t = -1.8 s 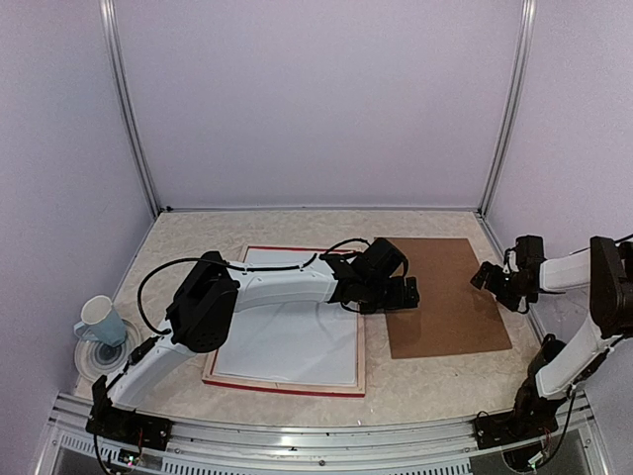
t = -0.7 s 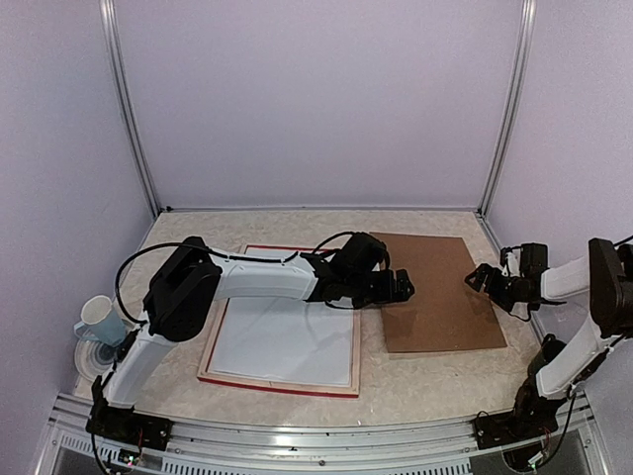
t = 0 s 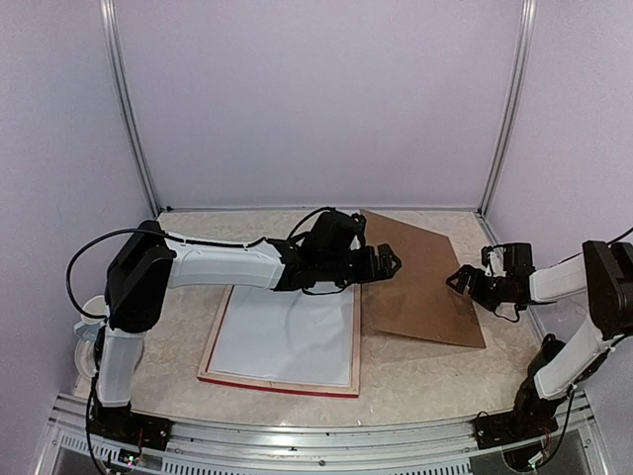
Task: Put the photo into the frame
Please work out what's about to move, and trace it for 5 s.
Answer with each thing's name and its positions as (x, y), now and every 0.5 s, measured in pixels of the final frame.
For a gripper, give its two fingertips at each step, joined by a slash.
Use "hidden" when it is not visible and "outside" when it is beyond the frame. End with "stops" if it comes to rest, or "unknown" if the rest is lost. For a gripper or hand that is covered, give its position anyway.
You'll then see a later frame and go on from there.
brown backing board: (417, 275) (389, 288) (384, 295) (382, 299) (382, 299) (383, 296) (386, 286) (388, 277) (386, 270) (382, 264) (382, 261)
robot's left gripper: (367, 273)/(401, 265) (332, 296)/(366, 288) (319, 305)/(353, 297) (315, 303)/(346, 293) (319, 309)/(347, 299) (327, 308)/(341, 302) (332, 296)/(337, 293) (343, 268)/(344, 268) (344, 253)/(345, 252) (347, 241)/(348, 241) (350, 237)/(351, 236)
robot's right gripper: (446, 281)/(469, 295) (424, 288)/(448, 301) (418, 297)/(442, 310) (422, 299)/(448, 312) (421, 302)/(447, 314) (417, 295)/(443, 307) (417, 294)/(442, 306) (412, 296)/(437, 307) (404, 293)/(428, 305) (389, 283)/(409, 295) (390, 274)/(414, 286)

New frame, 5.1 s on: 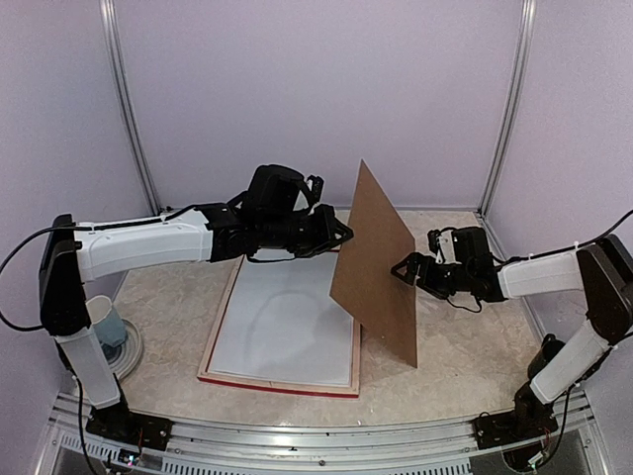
brown backing board: (382, 260) (387, 260) (370, 289) (358, 310) (355, 318) (355, 318) (355, 318) (355, 318) (355, 317) (362, 311) (369, 303)
robot's left gripper: (352, 236)/(353, 236) (362, 233)/(363, 233) (413, 223)/(425, 216) (397, 254)/(413, 246) (287, 295)/(318, 280) (270, 316)/(300, 298) (278, 328)/(307, 310) (288, 324)/(314, 306) (292, 323)/(317, 304) (300, 316)/(321, 298) (321, 288)/(339, 268)
robot's right gripper: (392, 271)/(417, 283) (402, 271)/(425, 287) (393, 276)/(411, 293) (393, 280)/(410, 297) (396, 288)/(416, 303) (398, 291)/(422, 300) (396, 286)/(423, 294) (393, 299)/(419, 304) (390, 304)/(413, 308) (387, 303)/(409, 307) (386, 298)/(411, 302)

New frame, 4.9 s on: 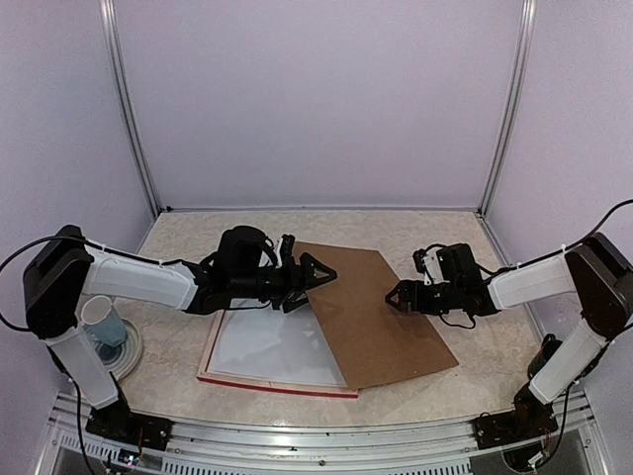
brown backing board: (368, 306) (375, 291) (377, 280) (378, 269) (383, 272) (382, 273) (384, 274) (386, 276) (387, 276) (398, 280) (407, 285)
robot's left gripper: (317, 294)/(336, 275) (334, 267)/(351, 247) (347, 250)/(366, 226) (365, 230)/(382, 206) (383, 234)/(399, 211) (385, 235)/(400, 212) (385, 236)/(400, 213) (383, 246)/(397, 223) (374, 266)/(389, 243) (365, 272)/(378, 250) (350, 283)/(364, 262)
robot's right gripper: (386, 299)/(410, 303) (384, 287)/(411, 292) (383, 280)/(409, 285) (380, 275)/(404, 282) (377, 281)/(400, 289) (375, 283)/(398, 291) (375, 281)/(399, 290) (400, 244)/(415, 263) (411, 218)/(414, 243) (416, 218)/(417, 244) (421, 230)/(429, 254)

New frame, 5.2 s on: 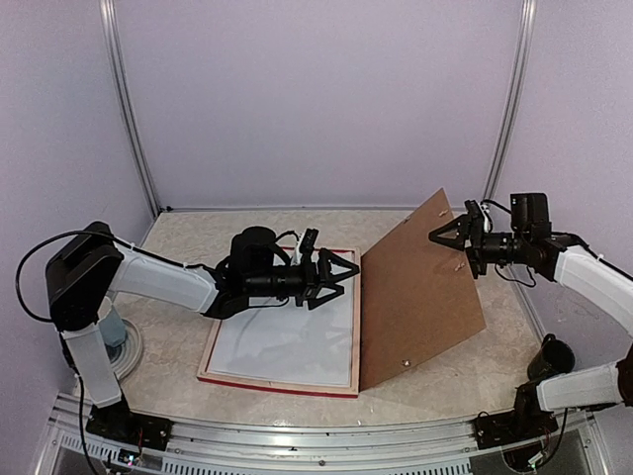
brown backing board: (411, 287) (414, 292) (411, 296) (406, 299) (411, 291) (417, 269) (411, 252) (395, 252) (382, 277) (369, 295) (350, 295)
red-edged wooden picture frame: (289, 312) (286, 312) (281, 311) (273, 311) (272, 311) (272, 311) (273, 311) (275, 312) (305, 316) (320, 319) (320, 320)
robot's left gripper: (343, 290)/(358, 270) (337, 296)/(357, 281) (315, 285)/(342, 278) (299, 308)/(326, 303) (284, 294)/(312, 285) (216, 280)/(245, 263) (193, 284)/(221, 264) (213, 289)/(239, 271) (239, 299)/(266, 281) (250, 298)/(277, 280) (241, 296)/(271, 280)
robot's right gripper: (430, 236)/(440, 258) (438, 252)/(447, 267) (443, 267)/(448, 276) (443, 283)/(444, 284) (450, 275)/(450, 276) (460, 256)/(460, 257) (461, 248)/(461, 248) (445, 247)/(444, 247) (426, 273)/(426, 273) (412, 289)/(412, 289) (390, 288)/(390, 288)

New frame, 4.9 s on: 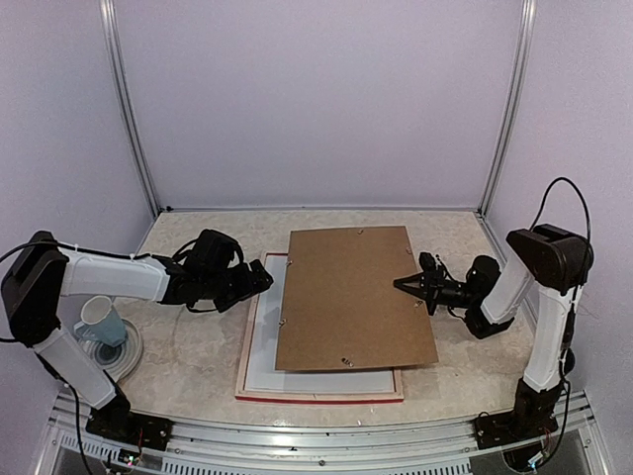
brown backing board: (352, 293) (336, 306) (331, 304) (329, 308) (327, 311) (326, 309) (328, 310) (329, 312) (326, 314) stops
robot's left gripper: (241, 296)/(271, 280) (240, 301)/(270, 286) (244, 306)/(273, 291) (248, 306)/(275, 290) (253, 306)/(279, 289) stops
robot's right gripper: (395, 284)/(394, 284) (377, 296)/(377, 297) (370, 296)/(370, 296) (369, 301)/(369, 302) (367, 304)/(367, 306) (367, 301)/(367, 302) (368, 302)/(368, 302) (369, 305)/(369, 307) (363, 306)/(364, 309) (357, 306)/(359, 312) (356, 298)/(363, 308)

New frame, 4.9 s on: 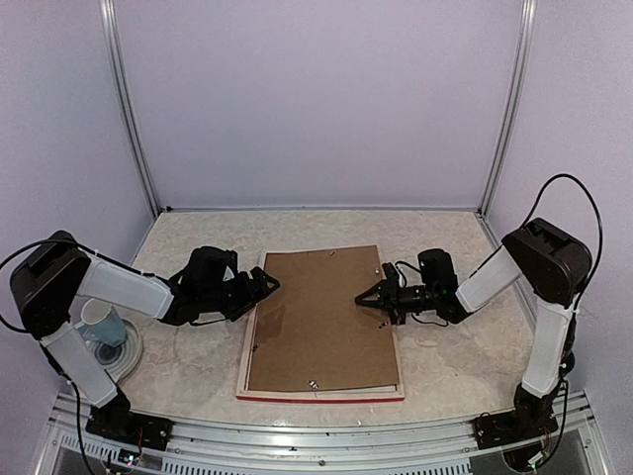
robot's left gripper: (254, 303)/(278, 285) (255, 303)/(279, 284) (256, 303)/(279, 284) (257, 303)/(279, 284) (256, 303)/(278, 284) (256, 303)/(277, 284) (256, 303)/(277, 284) (256, 303)/(277, 283) (228, 296)/(259, 281) (191, 262)/(231, 251) (212, 269)/(251, 263)
robot's right gripper: (356, 301)/(361, 310) (353, 301)/(363, 311) (346, 301)/(365, 314) (340, 299)/(369, 312) (337, 300)/(371, 309) (341, 306)/(378, 312) (348, 303)/(385, 307) (354, 292)/(392, 293) (378, 287)/(413, 288) (386, 281)/(420, 277) (396, 274)/(430, 269)

